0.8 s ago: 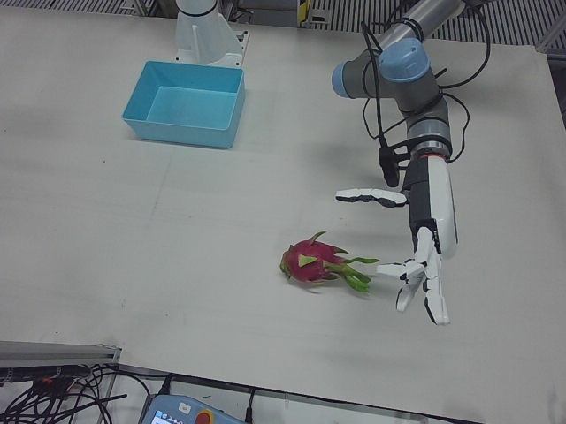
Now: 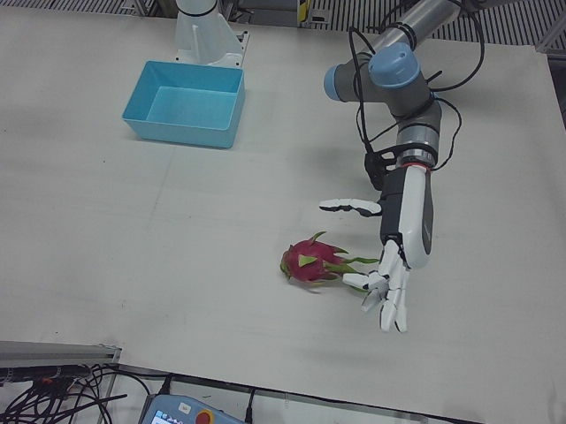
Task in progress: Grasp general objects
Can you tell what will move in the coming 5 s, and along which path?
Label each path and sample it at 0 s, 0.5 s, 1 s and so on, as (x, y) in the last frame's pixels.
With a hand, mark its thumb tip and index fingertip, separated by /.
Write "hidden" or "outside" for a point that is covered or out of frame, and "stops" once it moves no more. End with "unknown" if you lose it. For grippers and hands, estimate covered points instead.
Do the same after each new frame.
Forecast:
white five-fingered robot hand: (320, 206)/(344, 278) (310, 191)/(324, 257) (302, 187)/(305, 247) (299, 207)/(291, 264) (296, 228)/(277, 281) (307, 231)/(284, 282) (327, 225)/(304, 275) (334, 232)/(313, 281) (341, 240)/(321, 288) (341, 243)/(325, 291) (334, 242)/(326, 292)

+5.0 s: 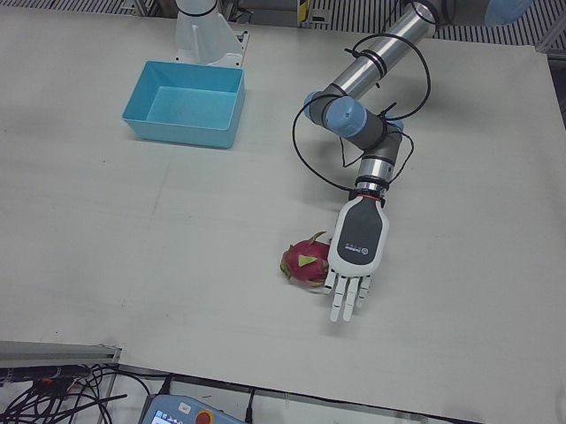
pink dragon fruit: (320, 263) (315, 260) (309, 258) (305, 256) (312, 258) (305, 243) (277, 202) (249, 161) (217, 126) (181, 97) (144, 69)
white five-fingered robot hand: (335, 242)/(326, 292) (325, 239)/(321, 287) (315, 235)/(316, 281) (306, 232)/(312, 277) (306, 232)/(320, 281) (298, 216)/(312, 267) (277, 177)/(280, 227) (257, 137)/(248, 188) (228, 106)/(211, 153) (190, 83)/(169, 121) (152, 61)/(128, 89)

